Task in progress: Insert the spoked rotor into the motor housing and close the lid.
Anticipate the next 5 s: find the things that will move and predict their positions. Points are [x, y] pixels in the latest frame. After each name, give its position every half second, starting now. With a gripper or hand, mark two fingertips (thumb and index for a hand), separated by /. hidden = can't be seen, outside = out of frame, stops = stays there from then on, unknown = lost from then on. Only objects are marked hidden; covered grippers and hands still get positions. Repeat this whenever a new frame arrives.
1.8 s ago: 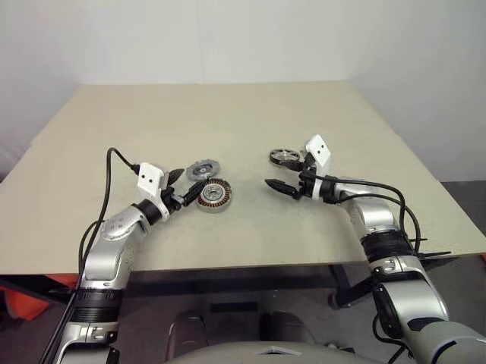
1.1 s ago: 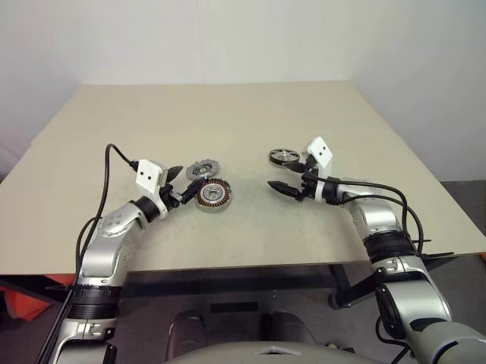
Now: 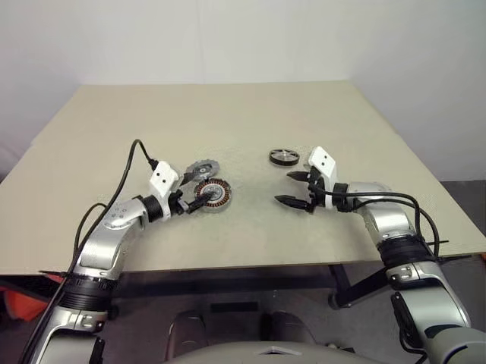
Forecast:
motor housing with copper coils: [214, 196] [217, 195] [219, 195] [224, 194] stops
grey metal lid: [203, 170] [207, 169] [210, 168] [217, 168] [220, 168] [221, 168] stops
spoked rotor: [285, 157] [288, 158] [292, 158] [299, 160] [302, 160] stops
left gripper: [196, 174]/[213, 193] [208, 173]/[210, 200] [215, 175]/[205, 204] [223, 180]/[207, 207] [229, 184]/[209, 211] [233, 187]/[209, 214] [235, 187]/[210, 211] [239, 187]/[213, 208] [242, 189]/[209, 211] [243, 191]/[208, 212] [243, 189]/[213, 207]
right gripper: [274, 197]/[286, 174] [271, 193]/[284, 170] [270, 190]/[284, 167] [276, 188]/[291, 165] [275, 197]/[291, 174] [274, 205]/[290, 182] [274, 205]/[291, 183] [275, 205]/[292, 184] [274, 205]/[293, 184] [274, 204]/[294, 184] [277, 202]/[297, 183]

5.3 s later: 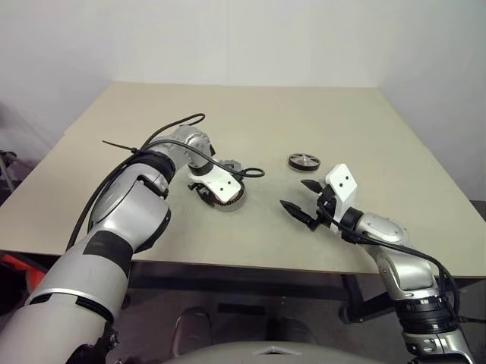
motor housing with copper coils: [228, 194] [255, 183] [273, 191] [279, 199] [280, 204] [280, 206] [280, 206] [278, 206] [275, 206] stops
grey metal lid: [226, 169] [258, 163] [279, 171] [284, 176] [284, 177] [284, 178] [283, 178] [281, 177] [277, 177] stops
left gripper: [244, 188]/[214, 207] [271, 177]/[241, 196] [288, 185]/[258, 203] [293, 193]/[262, 209] [295, 196]/[261, 212] [288, 179]/[264, 197] [270, 134]/[276, 157] [247, 163]/[262, 178] [245, 165]/[260, 180] [238, 166]/[255, 181] [236, 165]/[253, 180]
right gripper: [279, 200]/[300, 180] [284, 198]/[306, 178] [289, 202]/[313, 182] [293, 205]/[318, 186] [296, 206]/[322, 187] [299, 196]/[325, 178] [299, 175]/[327, 161] [333, 190]/[362, 176] [324, 198]/[352, 187] [321, 198]/[347, 187] [322, 199]/[340, 192]

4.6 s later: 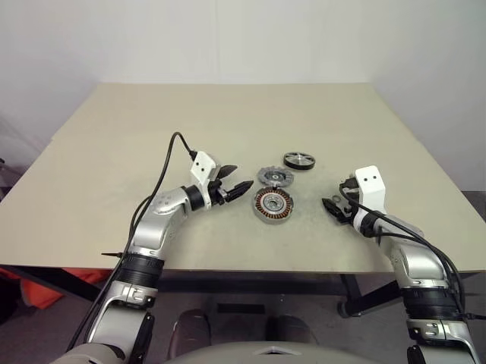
small metal ring: [336, 199] [333, 199] [326, 198] [281, 187] [270, 196] [273, 201] stops
left gripper: [238, 166]/[254, 180] [236, 164]/[253, 179] [235, 163]/[252, 178] [234, 162]/[251, 177] [231, 165]/[248, 179] [230, 166]/[248, 180] [230, 170]/[247, 184] [227, 180]/[241, 198] [228, 187]/[242, 206] stops
right gripper: [322, 198]/[345, 188] [322, 200]/[339, 192] [319, 199]/[328, 194] [277, 189]/[284, 183] [266, 199]/[272, 193] [269, 204]/[275, 197] [269, 203]/[274, 198] [266, 203]/[272, 197] [265, 202]/[274, 192] [264, 201]/[272, 194] [264, 200]/[269, 197]

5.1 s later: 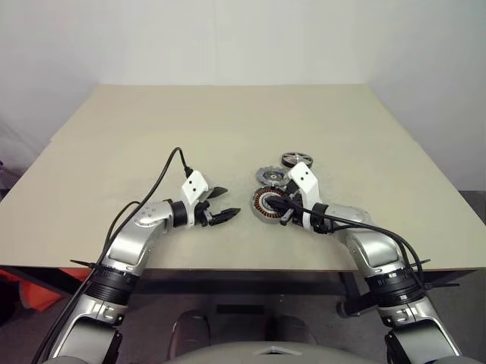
spoked rotor: [297, 160] [297, 160] [297, 160] [296, 160] [294, 159] [292, 159] [276, 140] [236, 170] [228, 178] stops
left gripper: [229, 190]/[241, 209] [229, 190]/[242, 209] [230, 190]/[243, 209] [230, 189]/[244, 208] [229, 189]/[242, 207] [228, 189]/[241, 208] [227, 191]/[240, 210] [226, 191]/[239, 210] [222, 184]/[236, 201] [216, 178]/[232, 189] [217, 178]/[229, 174]
right gripper: [265, 200]/[270, 197] [273, 184]/[277, 176] [282, 167]/[285, 156] [289, 159]/[292, 149] [305, 160]/[307, 151] [303, 164]/[305, 156] [301, 170]/[300, 160] [302, 162]/[301, 152] [302, 162]/[316, 150] [301, 174]/[323, 157] [301, 187]/[319, 166]
human hand: outside outside outside outside outside [386, 119]/[361, 113] [306, 134]/[278, 131] [278, 122]/[265, 120] outside outside outside

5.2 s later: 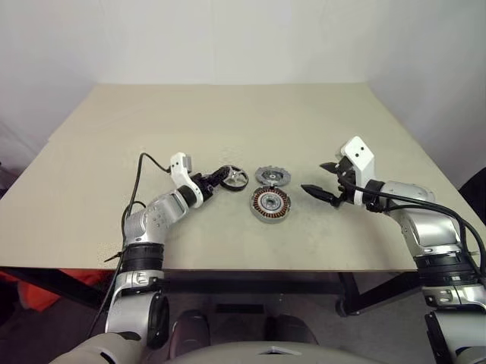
spoked rotor: [233, 178] [235, 177] [234, 177] [238, 176] [242, 170] [254, 166] [268, 195] [277, 202] stops
left gripper: [222, 180]/[229, 168] [230, 179]/[238, 167] [230, 180]/[236, 174] [230, 177]/[233, 172] [233, 170]/[236, 166] [241, 165]/[244, 161] [258, 191]/[260, 187] [267, 196]/[269, 192] stops
right gripper: [301, 185]/[319, 165] [301, 183]/[321, 163] [301, 180]/[322, 161] [301, 176]/[322, 157] [306, 180]/[328, 162] [314, 192]/[336, 173] [316, 206]/[335, 185] [313, 208]/[330, 186] [312, 209]/[330, 186] [310, 212]/[326, 187] [310, 212]/[326, 187]

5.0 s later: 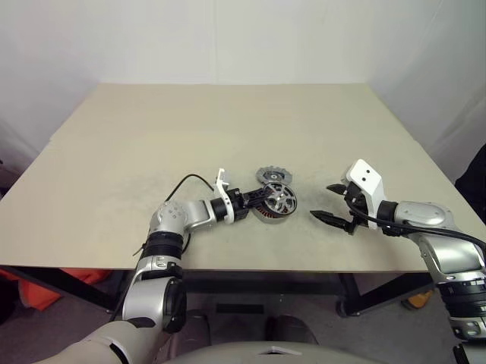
grey metal lid: [275, 176] [275, 177] [284, 183] stops
spoked rotor: [278, 199] [276, 199] [268, 203] [274, 211] [274, 211] [273, 211] [273, 211] [273, 210] [272, 202] stops
left gripper: [268, 195]/[272, 190] [267, 193]/[270, 188] [260, 193]/[267, 187] [257, 187]/[263, 180] [246, 190]/[249, 185] [241, 192]/[244, 188] [235, 194]/[239, 190] [232, 195]/[235, 191] stops
right gripper: [310, 212]/[326, 187] [310, 211]/[326, 187] [308, 208]/[325, 184] [308, 208]/[323, 184] [291, 205]/[305, 177] [277, 219]/[289, 188] [267, 222]/[279, 187] [267, 221]/[278, 186] [271, 204]/[275, 194] [269, 203]/[273, 194] [268, 202]/[271, 199]

